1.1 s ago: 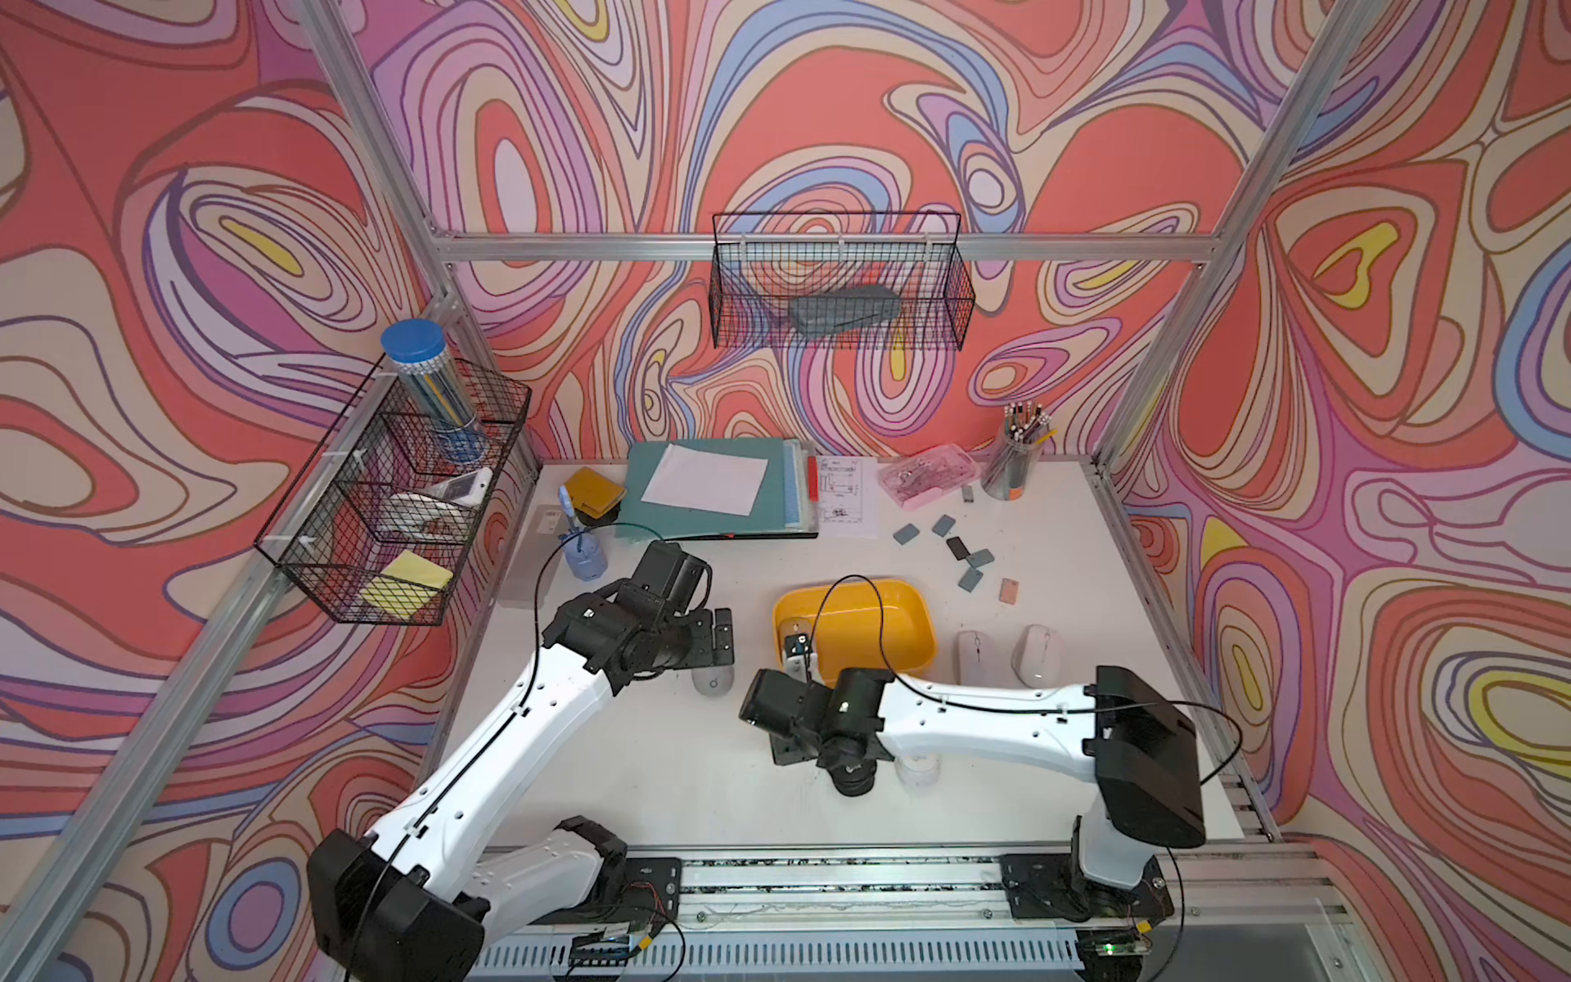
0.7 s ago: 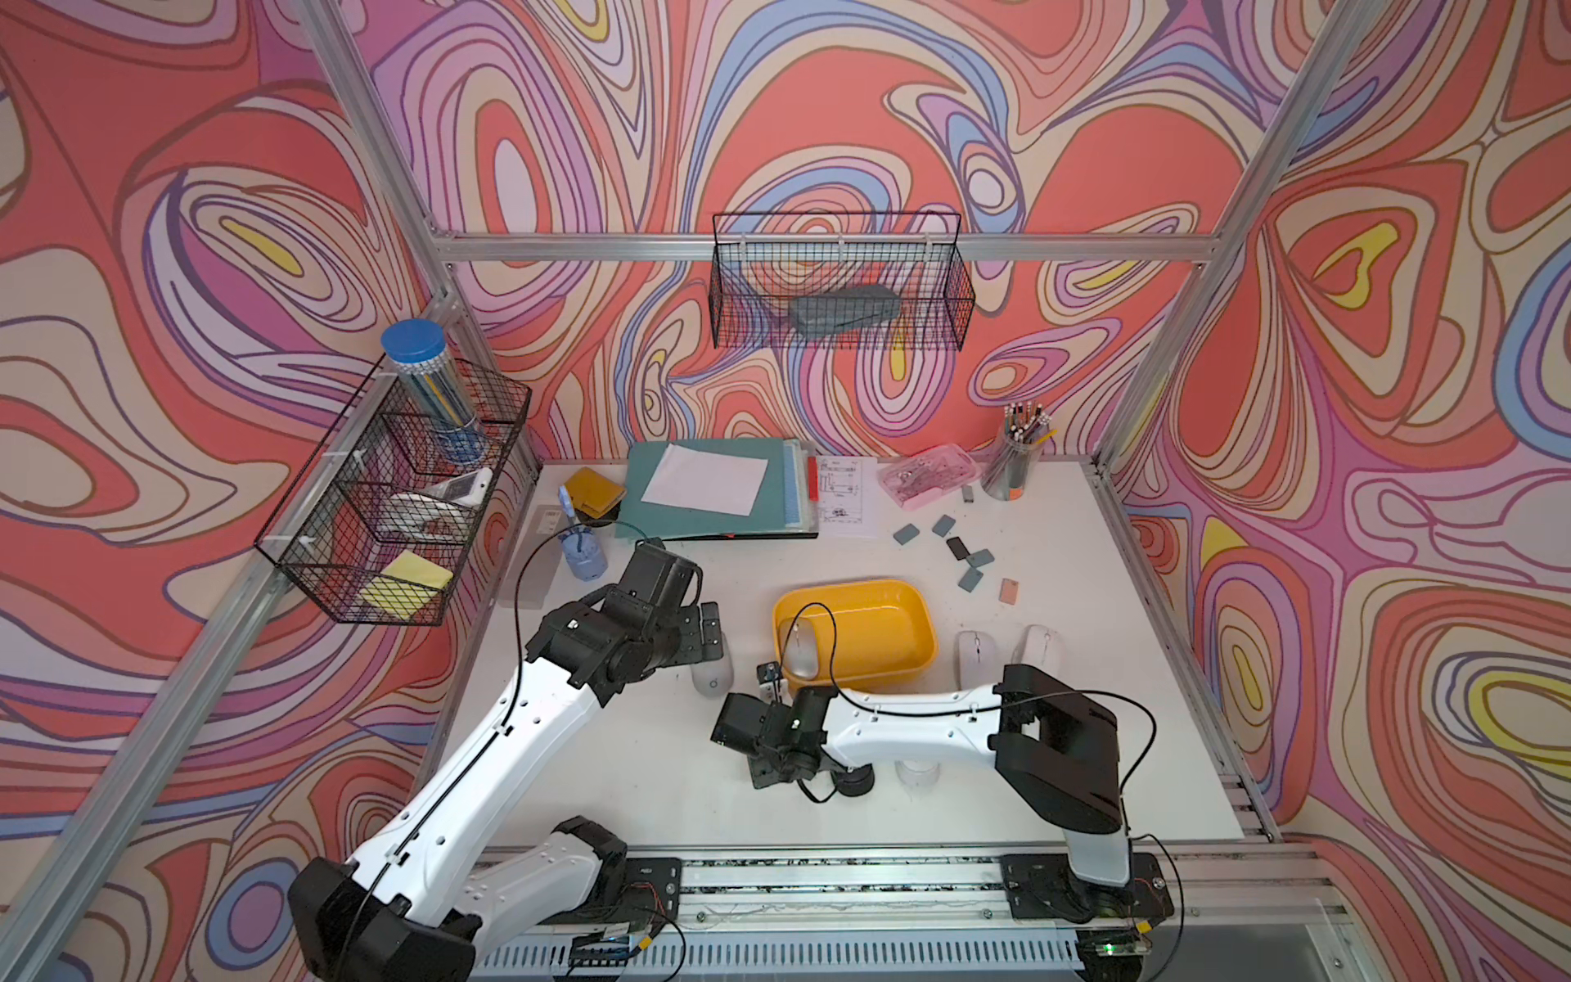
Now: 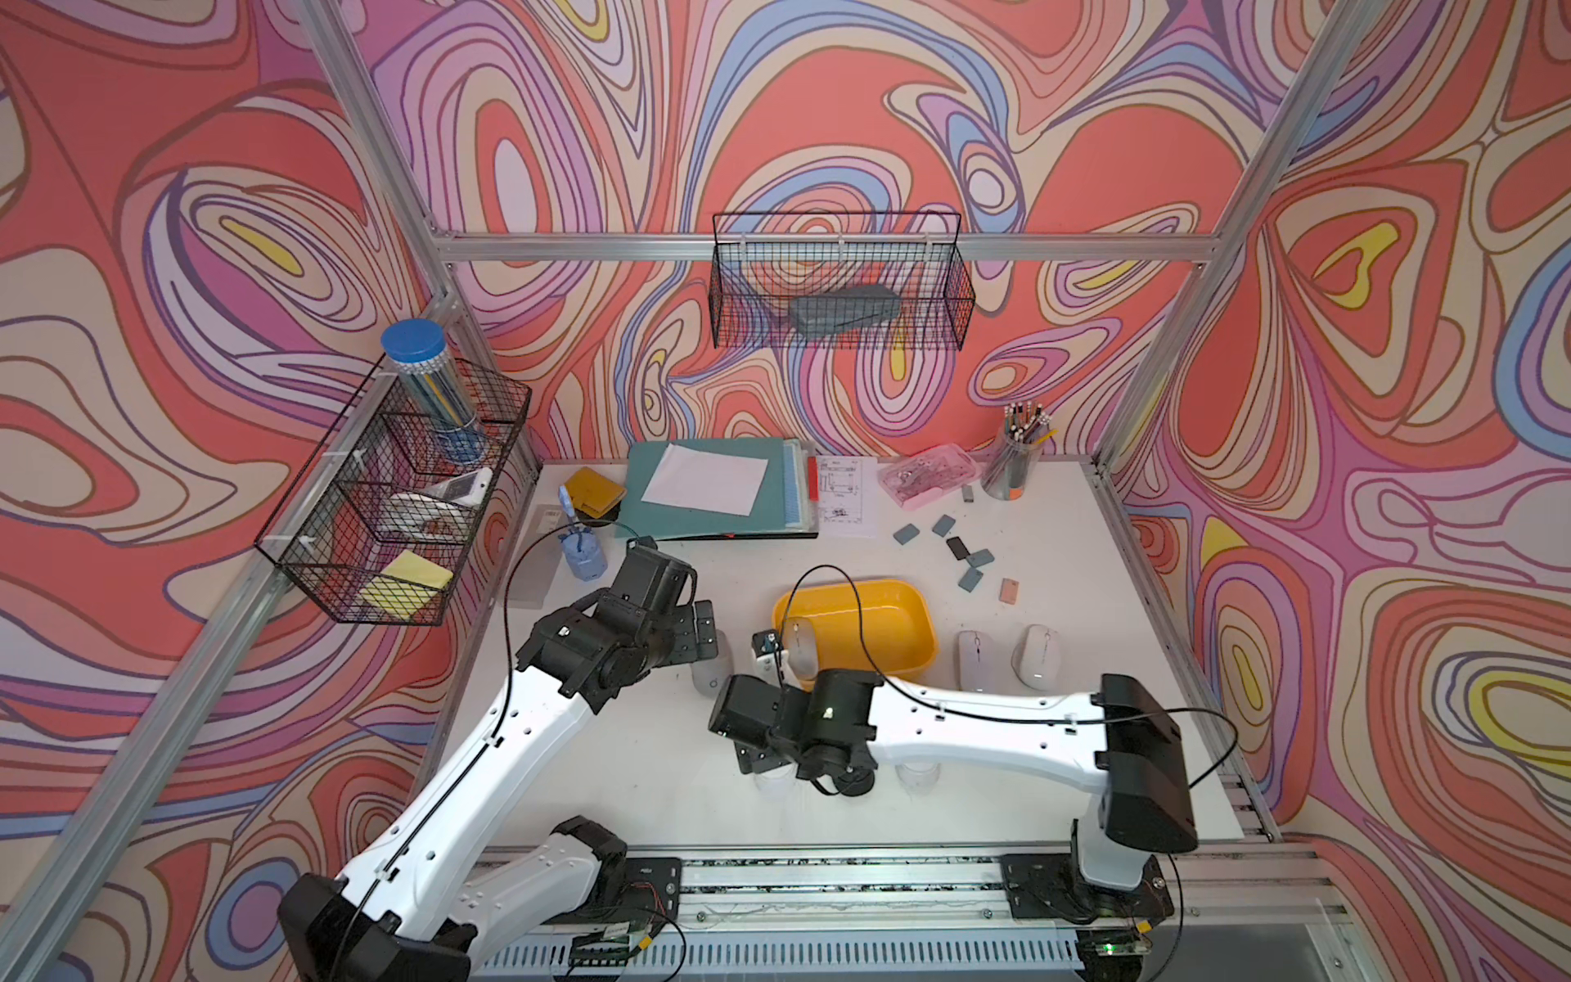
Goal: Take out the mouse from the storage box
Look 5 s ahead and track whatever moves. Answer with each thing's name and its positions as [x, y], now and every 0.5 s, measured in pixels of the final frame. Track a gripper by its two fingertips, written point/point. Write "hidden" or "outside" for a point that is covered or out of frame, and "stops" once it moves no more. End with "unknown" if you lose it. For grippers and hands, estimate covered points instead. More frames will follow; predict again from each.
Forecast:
silver mouse: [800, 648] [800, 648] [800, 648] [802, 648] [819, 646] [835, 651] [846, 652] [853, 656] [854, 661] [837, 661] [818, 657]
yellow storage box: [854, 628] [854, 633] [854, 633] [857, 634] [875, 636] [889, 639] [898, 642] [901, 643] [901, 643] [884, 643] [859, 641]
robot's right gripper: [745, 734]/[800, 718] [803, 612]/[853, 605] [780, 631]/[825, 624] [784, 639]/[828, 632] [805, 631]/[849, 626] [819, 637]/[862, 632] [838, 636]/[879, 631] [845, 641]/[894, 643] [839, 648]/[887, 657] [824, 640]/[858, 645] [787, 643]/[821, 643]

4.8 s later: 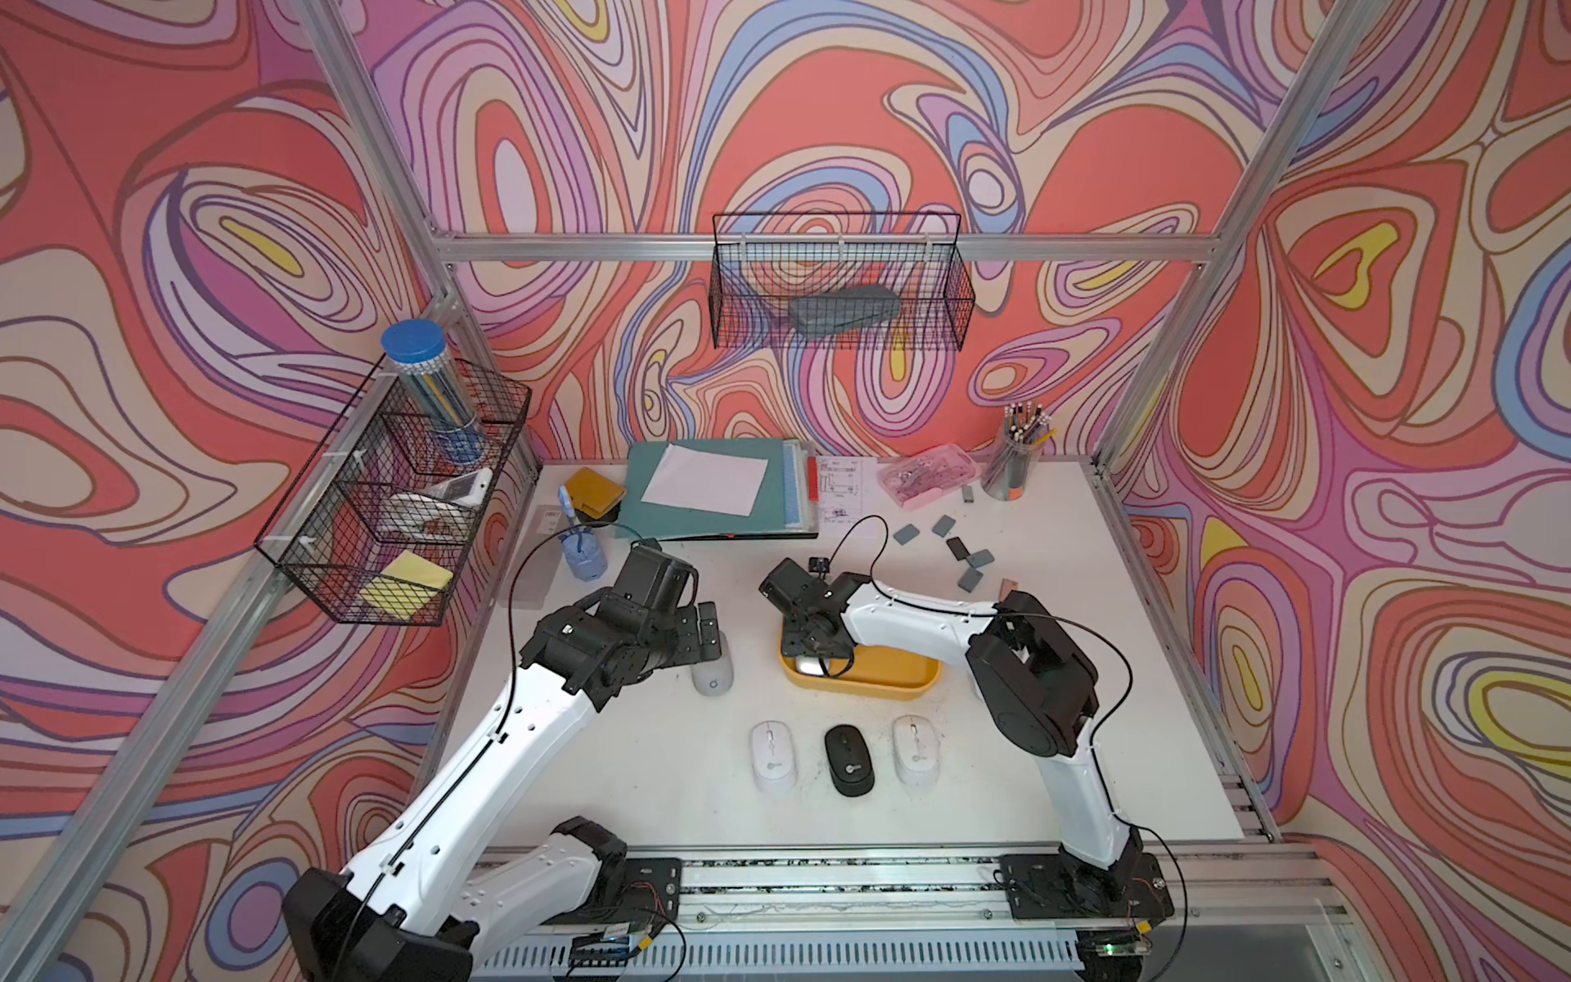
silver mouse: [815, 658] [821, 656] [880, 661] [958, 722] [969, 753] stops
robot's left gripper: [643, 639]/[711, 628] [643, 639]/[711, 628] [645, 640]/[713, 629] [649, 641]/[716, 630] [650, 642]/[717, 631] [652, 643]/[719, 633] [642, 602]/[713, 590] [621, 585]/[687, 584] [608, 585]/[670, 586] stops
robot's right gripper: [794, 641]/[827, 642] [795, 646]/[829, 645] [842, 625]/[880, 626] [963, 713]/[1003, 725] [954, 738]/[993, 752] [944, 733]/[993, 751] [928, 598]/[997, 615] [999, 560]/[1063, 567] [999, 582]/[1061, 591] [1001, 567]/[1063, 576] [998, 560]/[1058, 569]

